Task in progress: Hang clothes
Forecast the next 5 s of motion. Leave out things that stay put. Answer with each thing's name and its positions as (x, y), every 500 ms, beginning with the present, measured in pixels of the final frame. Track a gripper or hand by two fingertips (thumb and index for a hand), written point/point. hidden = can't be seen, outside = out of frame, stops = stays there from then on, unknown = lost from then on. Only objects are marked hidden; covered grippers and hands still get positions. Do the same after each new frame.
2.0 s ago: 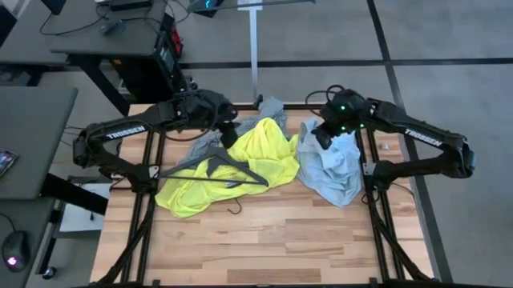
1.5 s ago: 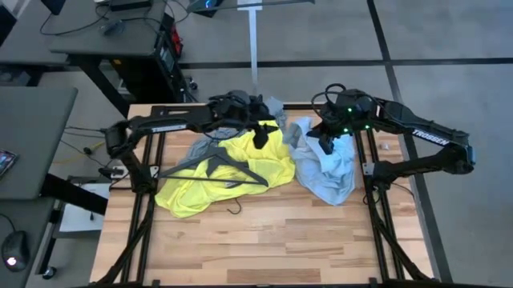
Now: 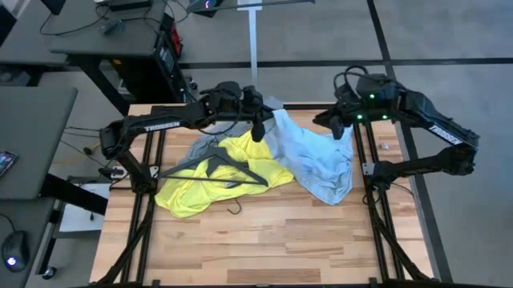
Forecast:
light blue shirt: (313, 156) (311, 158) (309, 159) (303, 157) (297, 153) (295, 154) (292, 157) (291, 157) (289, 158) (285, 161) (285, 161)
robot's left gripper: (278, 112)/(278, 112) (271, 115)/(271, 115) (272, 126)/(272, 126) (261, 117)/(261, 117) (243, 132)/(243, 132) (239, 134)/(239, 134) (229, 133)/(229, 133) (226, 135)/(226, 135) (226, 135)/(226, 135) (226, 136)/(226, 136) (215, 133)/(217, 137)
robot's right gripper: (313, 120)/(315, 117) (292, 157)/(297, 149) (279, 175)/(284, 168) (291, 156)/(292, 156) (313, 115)/(313, 115) (303, 108)/(306, 104) (263, 160)/(268, 155) (253, 178)/(259, 176) (248, 181)/(253, 179) (247, 188)/(251, 185) (248, 184)/(252, 181)

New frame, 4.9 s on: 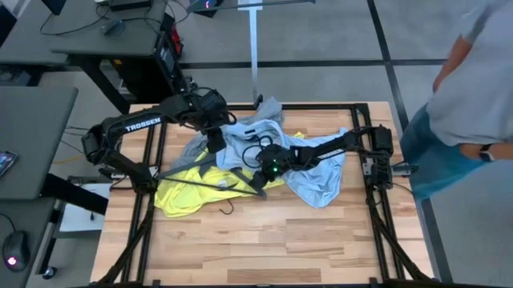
dark gray hanger: (212, 171) (212, 171) (212, 171) (210, 171) (209, 168) (209, 168) (198, 166) (209, 134) (250, 90) (277, 84) (291, 85)
robot's left gripper: (221, 133)/(222, 136) (209, 167)/(212, 173) (220, 183)/(221, 189) (225, 185)/(225, 187) (226, 185)/(226, 186) (223, 186)/(223, 189) (225, 155)/(226, 158) (217, 138)/(218, 141) (207, 122)/(210, 126) (220, 130)/(223, 136) (219, 131)/(222, 138)
robot's right gripper: (248, 184)/(252, 181) (249, 184)/(252, 181) (249, 183)/(253, 179) (249, 185)/(252, 181) (249, 182)/(251, 180) (250, 187)/(250, 186) (238, 176)/(238, 175) (248, 129)/(248, 127) (293, 97)/(293, 95) (323, 93)/(324, 92) (333, 108)/(333, 106)

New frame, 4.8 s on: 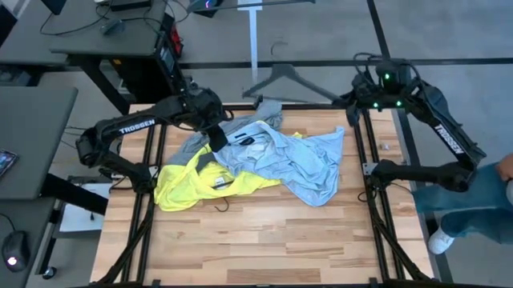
light blue shirt: (283, 160) (283, 160) (283, 160) (283, 159) (283, 157) (280, 152) (275, 146) (272, 143) (268, 141) (266, 138) (265, 136)
dark gray hanger: (289, 84) (293, 87) (293, 86) (285, 104) (284, 113) (286, 106) (279, 102) (266, 104) (253, 105) (248, 105) (244, 102)
robot's left gripper: (223, 132)/(226, 138) (221, 134)/(223, 140) (225, 142)/(227, 147) (230, 133)/(230, 133) (232, 122)/(232, 122) (231, 122)/(231, 122) (222, 102)/(222, 102) (229, 99)/(229, 99) (235, 101)/(236, 101) (232, 88)/(232, 88) (236, 92)/(236, 92)
robot's right gripper: (333, 102)/(333, 101) (332, 107)/(333, 106) (332, 108)/(333, 107) (335, 131)/(335, 130) (327, 132)/(328, 131) (329, 119)/(330, 117) (329, 115)/(329, 113) (313, 116)/(314, 114) (295, 121)/(296, 119) (290, 131)/(291, 129) (278, 128)/(279, 126)

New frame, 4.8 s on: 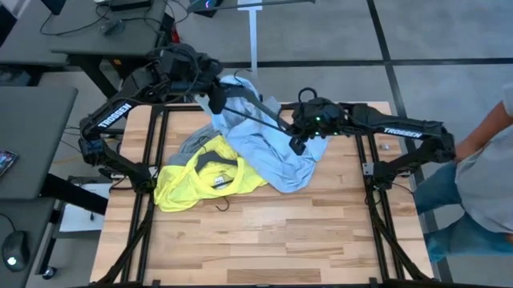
light blue shirt: (265, 137) (264, 136) (263, 133) (261, 132) (260, 134) (260, 134) (259, 133) (257, 134) (256, 138) stops
dark gray hanger: (246, 102) (242, 101) (239, 95) (232, 91) (226, 94) (230, 97) (233, 91) (238, 100) (245, 124) (252, 149) (278, 159)
robot's left gripper: (233, 86)/(233, 86) (234, 102)/(235, 106) (226, 87)/(228, 97) (220, 74)/(223, 85) (211, 88)/(214, 99) (220, 93)/(222, 104) (220, 77)/(223, 89) (211, 83)/(213, 92) (203, 89)/(207, 97) (202, 104)/(207, 111) (214, 112)/(217, 119)
robot's right gripper: (286, 130)/(287, 128) (274, 125)/(275, 124) (273, 123)/(274, 122) (265, 110)/(266, 108) (263, 114)/(264, 112) (262, 118)/(263, 117) (277, 103)/(278, 102) (278, 104)/(278, 103) (285, 117)/(286, 116) (289, 166)/(290, 165) (307, 177)/(312, 170)

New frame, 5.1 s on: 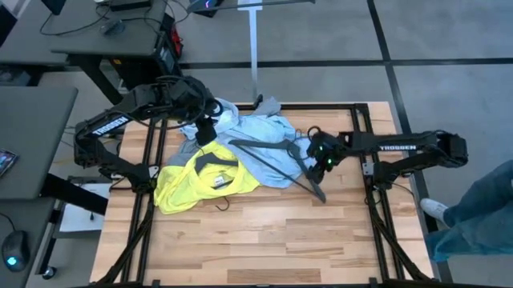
dark gray hanger: (282, 162) (282, 162) (282, 162) (280, 162) (281, 145) (284, 127) (281, 122) (278, 117) (280, 113) stops
robot's left gripper: (214, 113)/(217, 120) (223, 122)/(225, 129) (267, 157)/(266, 164) (269, 161)/(268, 167) (270, 159)/(270, 160) (269, 142)/(269, 142) (270, 141)/(271, 141) (266, 134)/(266, 135) (266, 133)/(266, 133) (267, 133)/(267, 134) (263, 153)/(265, 158)
robot's right gripper: (306, 179)/(311, 172) (303, 181)/(309, 177) (301, 179)/(306, 174) (303, 188)/(307, 182) (309, 175)/(310, 171) (342, 122)/(340, 117) (323, 131)/(325, 123) (329, 127)/(331, 120) (329, 117)/(328, 111) (328, 113)/(327, 111) (329, 107)/(331, 104)

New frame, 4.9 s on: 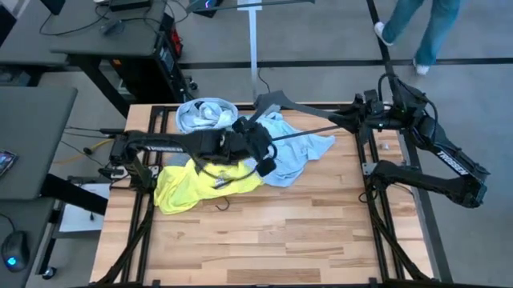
light blue shirt: (254, 140) (254, 140) (254, 140) (254, 140) (254, 140) (254, 140) (254, 140) (256, 138) (257, 134) (256, 131) (251, 128)
dark gray hanger: (281, 114) (289, 102) (293, 97) (293, 97) (293, 97) (294, 95) (295, 83) (280, 94) (252, 81) (236, 81) (225, 86)
hand on the left: outside outside (165, 271)/(156, 256) (168, 253)/(158, 239) (168, 254)/(159, 241) (171, 260)/(162, 247) (174, 268)/(165, 254) outside outside outside outside
robot's left gripper: (268, 143)/(270, 146) (220, 123)/(224, 128) (198, 86)/(201, 89) (195, 96)/(198, 99) (197, 99)/(199, 101) (201, 109)/(203, 110) (206, 105)/(206, 105) (218, 90)/(218, 90) (218, 71)/(218, 71) (213, 55)/(213, 55) (218, 53)/(218, 53)
robot's right gripper: (329, 112)/(329, 109) (329, 104)/(331, 101) (324, 102)/(326, 100) (325, 102)/(327, 100) (325, 102)/(327, 101) (325, 103)/(327, 102) (333, 95)/(335, 92) (323, 102)/(324, 98) (290, 95)/(292, 91) (266, 95)/(268, 92) (251, 100)/(253, 97)

